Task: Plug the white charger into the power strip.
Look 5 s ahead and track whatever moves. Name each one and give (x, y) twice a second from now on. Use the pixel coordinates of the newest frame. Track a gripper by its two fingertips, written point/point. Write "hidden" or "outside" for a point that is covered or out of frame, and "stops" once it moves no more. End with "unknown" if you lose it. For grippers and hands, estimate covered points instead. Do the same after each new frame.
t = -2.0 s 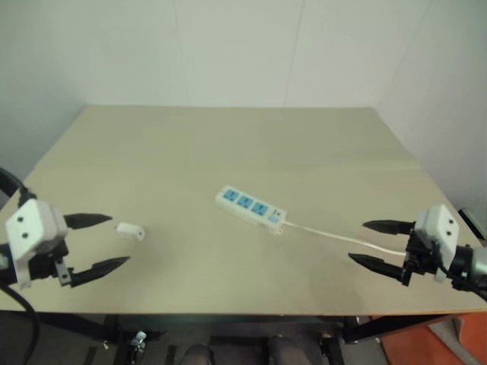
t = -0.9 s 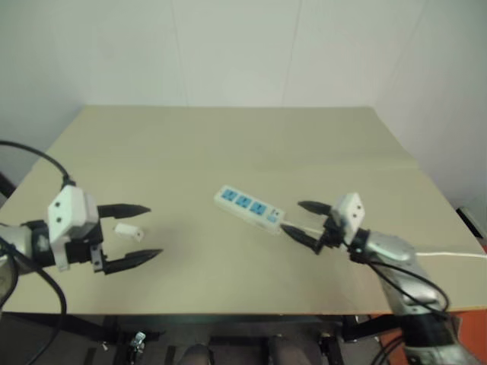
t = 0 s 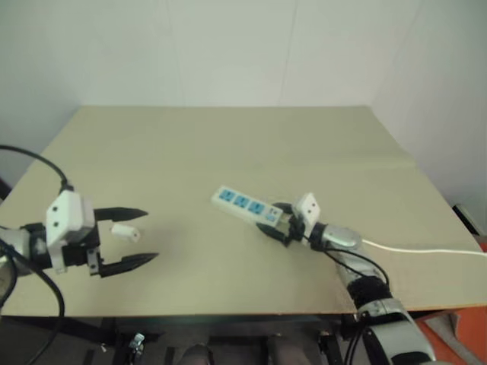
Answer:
white power strip with blue sockets: (247, 208) (243, 210) (237, 212) (217, 246) (210, 255) (212, 252) (212, 251) (214, 250) (209, 255) stops
white charger: (126, 233) (122, 235) (117, 236) (115, 238) (116, 236) (119, 236) (123, 234) (129, 232) (194, 202) (230, 214) (222, 237)
left gripper: (148, 213)/(159, 254) (146, 213)/(156, 253) (142, 206)/(151, 248) (124, 192)/(119, 232) (122, 221)/(107, 248) (128, 231)/(116, 258) (133, 232)/(125, 253) (140, 233)/(135, 246) (206, 197)/(203, 211) (241, 203)/(242, 218) (233, 225)/(234, 238)
right gripper: (271, 205)/(256, 224) (267, 208)/(252, 228) (263, 209)/(248, 227) (246, 232)/(238, 259) (240, 240)/(233, 268) (241, 239)/(234, 267) (242, 239)/(234, 267) (243, 239)/(234, 266) (239, 242)/(231, 270) stops

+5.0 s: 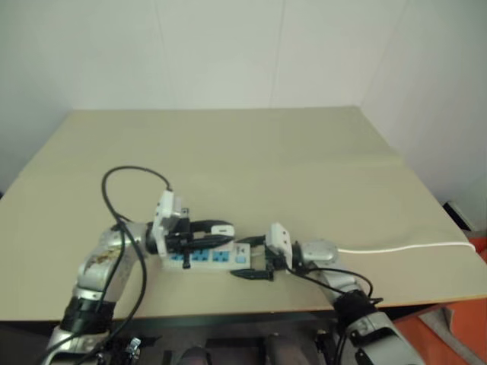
white charger: (222, 237) (219, 250) (221, 244) (224, 247) (223, 251) (220, 252) (214, 255) (217, 255) stops
left gripper: (233, 225)/(234, 238) (230, 239)/(231, 251) (230, 232)/(232, 244) (234, 236)/(235, 249) (234, 241)/(234, 253) (230, 242)/(230, 255) (224, 245)/(224, 259) (227, 245)/(227, 259) (228, 246)/(228, 260) (228, 247)/(228, 261) (226, 247)/(226, 266)

